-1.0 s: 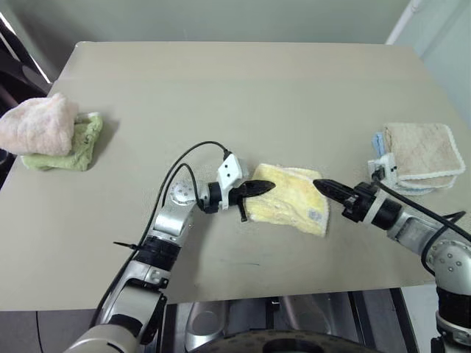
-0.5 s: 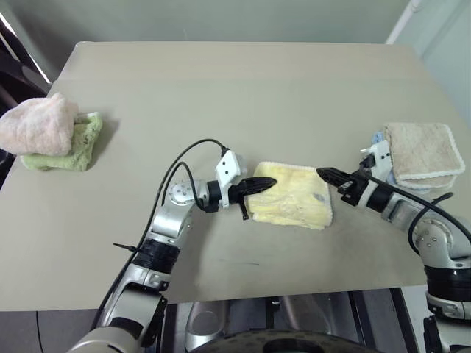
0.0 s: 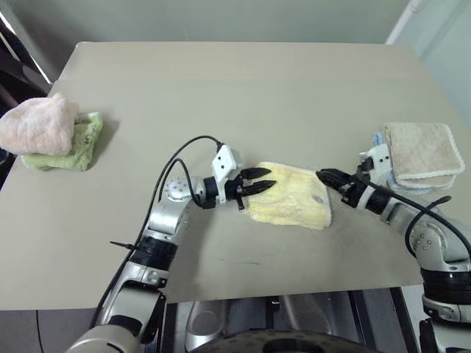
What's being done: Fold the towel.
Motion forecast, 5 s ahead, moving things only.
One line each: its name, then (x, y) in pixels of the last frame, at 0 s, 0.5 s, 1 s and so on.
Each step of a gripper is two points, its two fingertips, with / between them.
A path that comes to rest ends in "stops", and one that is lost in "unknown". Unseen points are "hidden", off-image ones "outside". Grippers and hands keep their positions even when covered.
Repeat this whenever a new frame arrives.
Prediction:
left gripper: (271, 171)/(277, 182) (269, 147)/(281, 174) (276, 176)/(282, 192) (281, 202)/(282, 204) (268, 188)/(272, 203) (256, 163)/(266, 190) (238, 157)/(247, 186) (239, 158)/(248, 188) (240, 159)/(249, 190) (242, 160)/(251, 191) (244, 162)/(253, 193)
right gripper: (320, 170)/(316, 173) (323, 149)/(305, 165) (300, 168)/(290, 179) (287, 180)/(286, 182) (307, 180)/(307, 182) (323, 185)/(325, 187) (309, 208)/(313, 210) (296, 204)/(300, 207) (295, 201)/(299, 203) (294, 196)/(297, 198) (294, 192)/(296, 193)

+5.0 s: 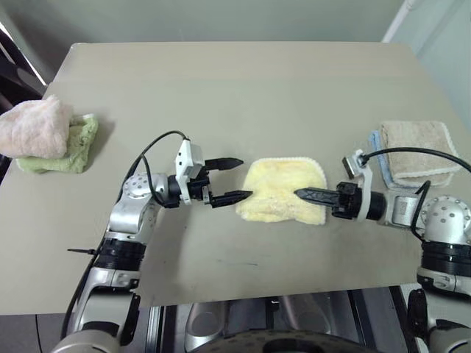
yellow towel: (283, 190) (355, 114) (439, 110) (440, 138) (437, 140) (434, 141) (444, 148) (437, 147) stops
left gripper: (244, 162)/(253, 193) (239, 148)/(250, 172) (253, 159)/(262, 184) (258, 160)/(266, 185) (260, 157)/(269, 183) (259, 157)/(269, 185) (258, 158)/(268, 185) (257, 161)/(266, 188) (256, 161)/(266, 187) (249, 159)/(256, 189) (237, 158)/(246, 188)
right gripper: (294, 192)/(296, 193) (360, 116)/(362, 120) (448, 106)/(448, 110) (448, 138)/(448, 142) (441, 140)/(442, 144) (435, 145)/(436, 149) (438, 140)/(436, 158) (452, 143)/(440, 174) (453, 162)/(442, 188) (372, 161)/(369, 168) (345, 160)/(332, 172)

